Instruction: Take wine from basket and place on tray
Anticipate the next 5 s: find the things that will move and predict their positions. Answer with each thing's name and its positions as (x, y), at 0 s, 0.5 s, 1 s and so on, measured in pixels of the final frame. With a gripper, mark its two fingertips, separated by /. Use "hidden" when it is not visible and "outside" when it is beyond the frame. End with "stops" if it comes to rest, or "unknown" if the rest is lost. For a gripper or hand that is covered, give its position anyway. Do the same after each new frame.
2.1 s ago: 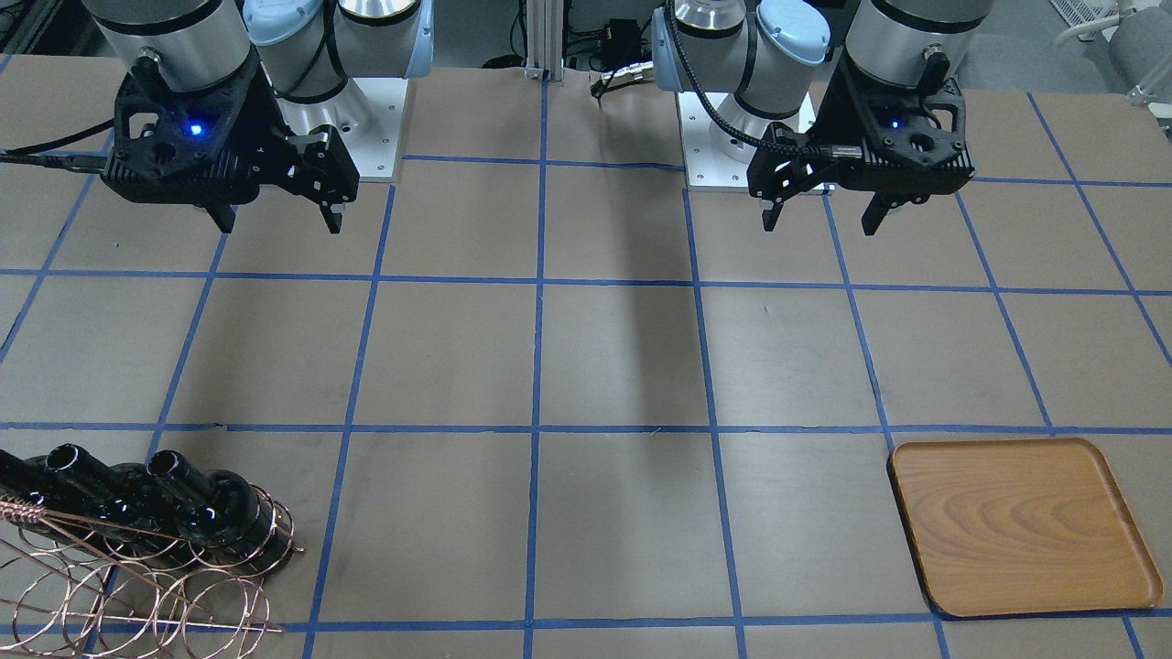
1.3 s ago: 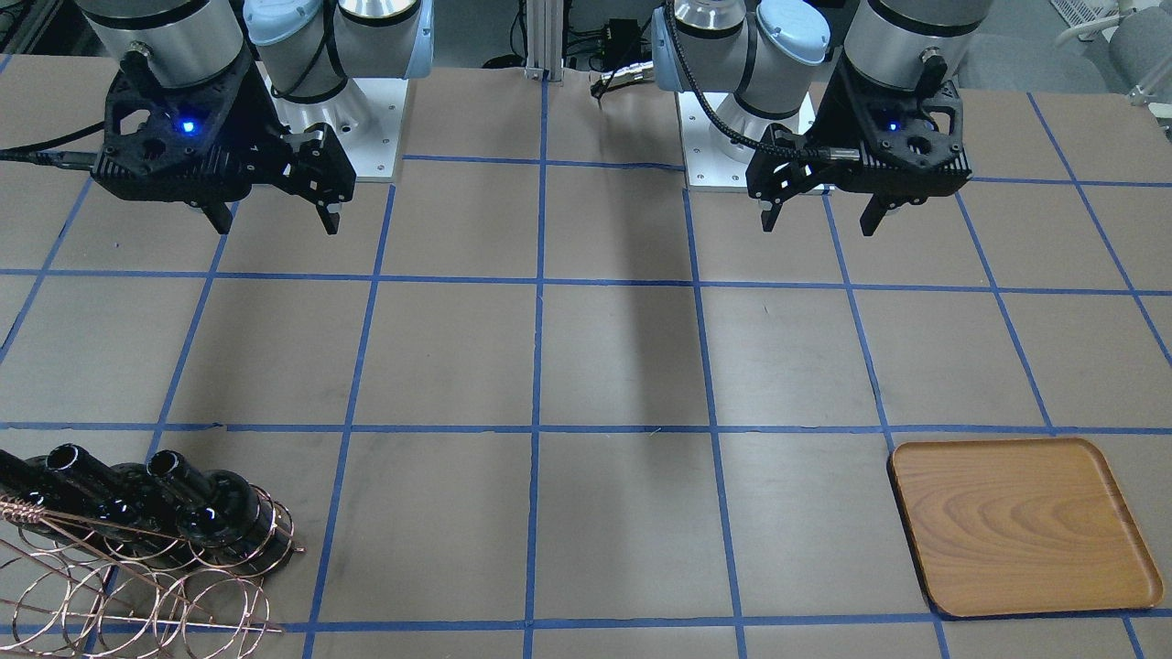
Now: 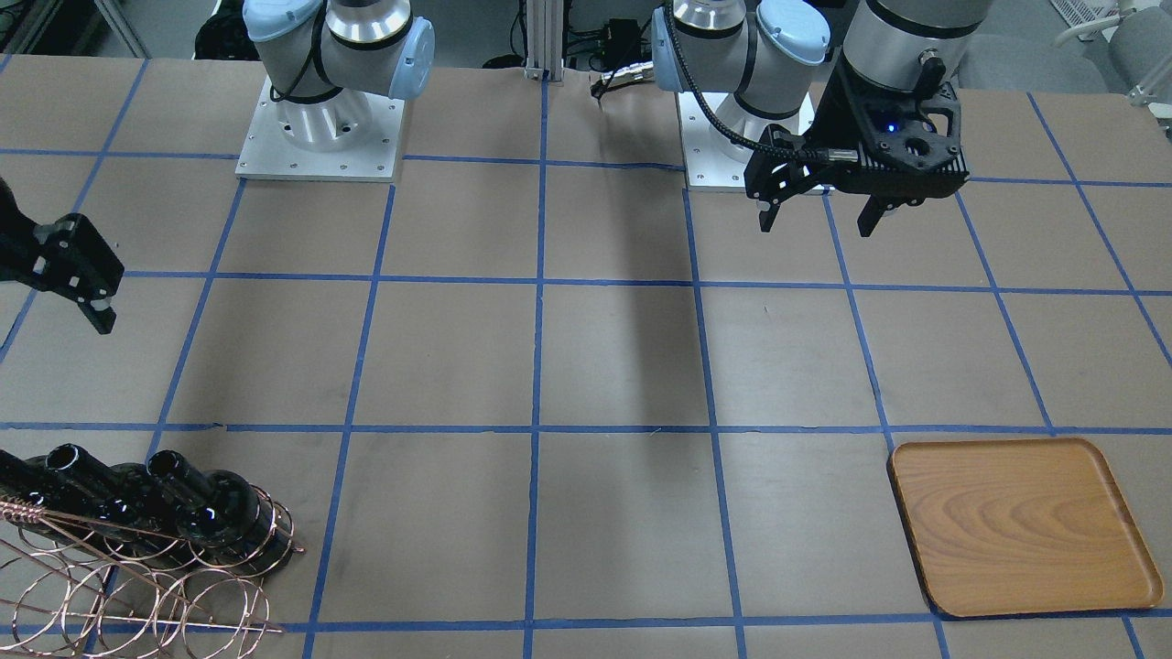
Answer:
dark wine bottle: (132, 500) (132, 500) (132, 500) (132, 500) (132, 500) (129, 497) (112, 481) (104, 419) (147, 330) (273, 298) (425, 302)
robot's right gripper: (110, 317)/outside (104, 397)/outside (119, 444)/(27, 454) (113, 465)/(41, 472) (110, 472)/(46, 478) (95, 469)/(58, 472) (70, 453)/(30, 456) (43, 370)/outside (69, 248)/(24, 251) (242, 221)/(202, 221) (458, 241)/(424, 240)

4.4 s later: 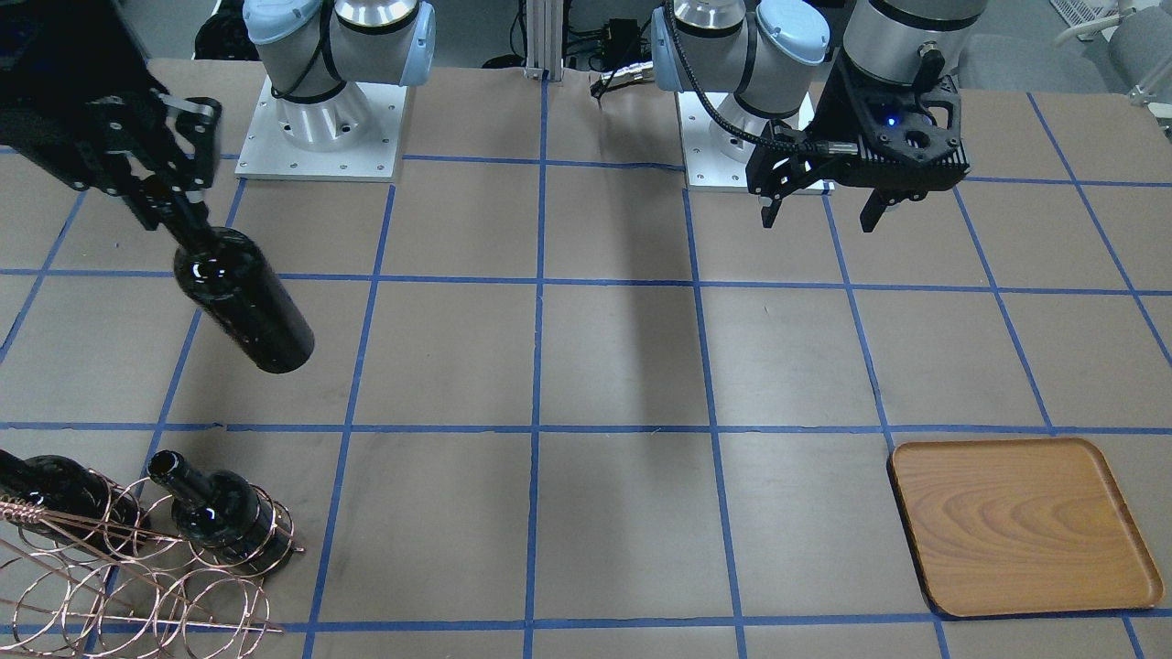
dark wine bottle: (242, 297) (393, 301) (545, 306) (593, 308) (602, 308) (612, 308) stops
robot's left gripper: (859, 227)/(769, 224) (861, 228)/(770, 222) (867, 226)/(775, 219) (890, 222)/(797, 212) (896, 220)/(802, 210) (896, 219)/(803, 209) (885, 222)/(794, 214) (812, 221)/(725, 223) (702, 233)/(623, 235) (672, 256)/(597, 257) (656, 267)/(604, 268)
robot's right gripper: (195, 221)/(153, 222) (414, 235)/(379, 234) (579, 257)/(549, 255) (618, 262)/(591, 260) (624, 263)/(598, 261) (642, 256)/(580, 253) (589, 271)/(502, 271) (395, 296)/(297, 300) (281, 279)/(176, 279) (290, 263)/(189, 265) (307, 255)/(207, 261)

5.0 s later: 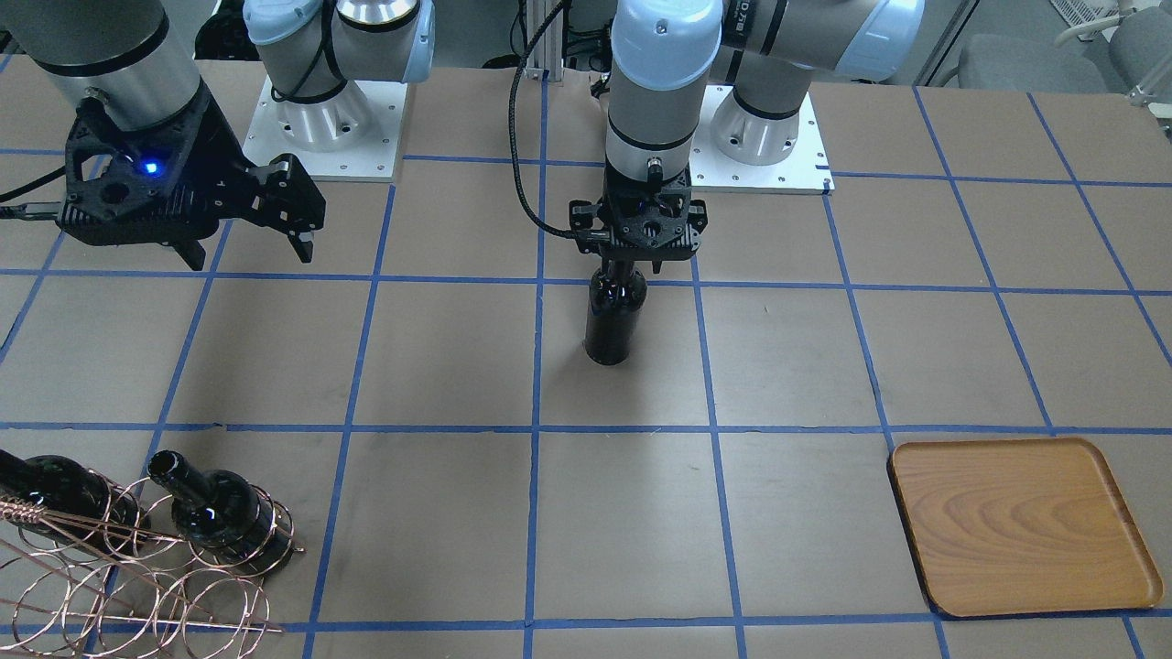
dark wine bottle: (615, 308) (615, 308) (615, 308) (622, 310) (652, 314) (718, 321) (810, 344) (903, 372) (997, 420) (1013, 462) (1023, 489)
robot's left gripper: (657, 267)/(604, 268) (644, 268)/(608, 268) (635, 267)/(609, 266) (641, 264)/(615, 264) (673, 265)/(646, 264) (751, 270)/(722, 269) (867, 294)/(837, 292) (968, 324)/(938, 322) (1077, 377)/(1045, 374) (1109, 433)/(1078, 430) (1103, 452)/(1073, 450)

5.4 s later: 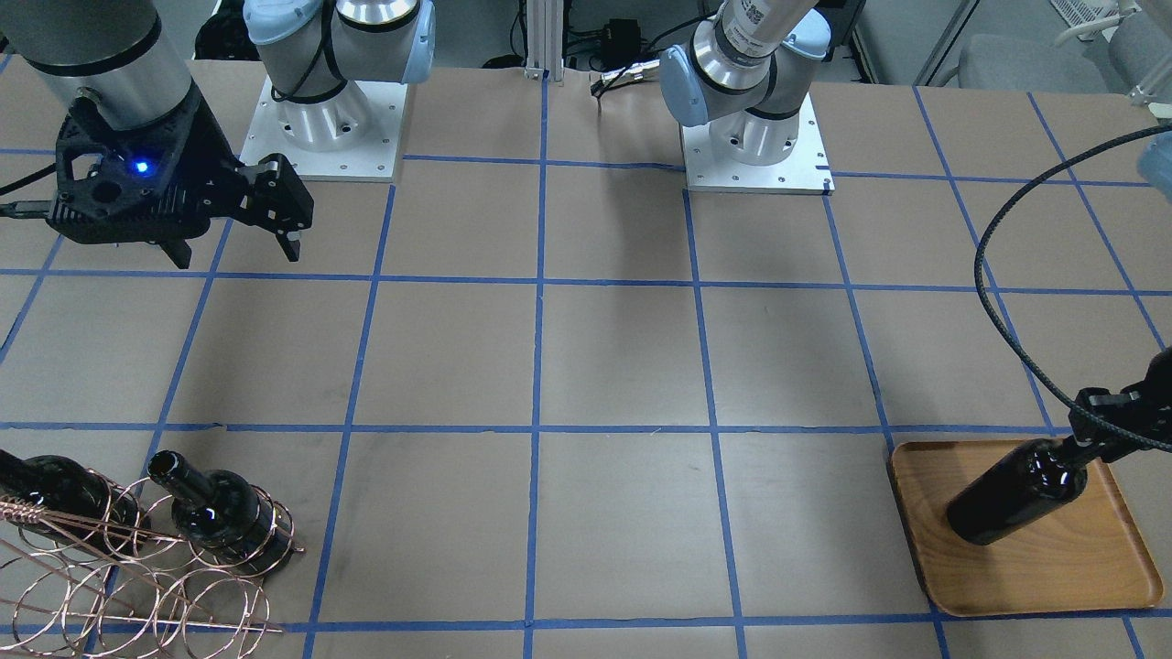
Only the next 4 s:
robot's left gripper: (1100, 454)/(1071, 451) (1101, 452)/(1073, 450) (1109, 452)/(1067, 449) (1132, 421)/(1064, 416) (1075, 334)/(998, 331) (901, 262)/(819, 258) (838, 240)/(755, 233) (840, 230)/(749, 222) (842, 225)/(750, 217)

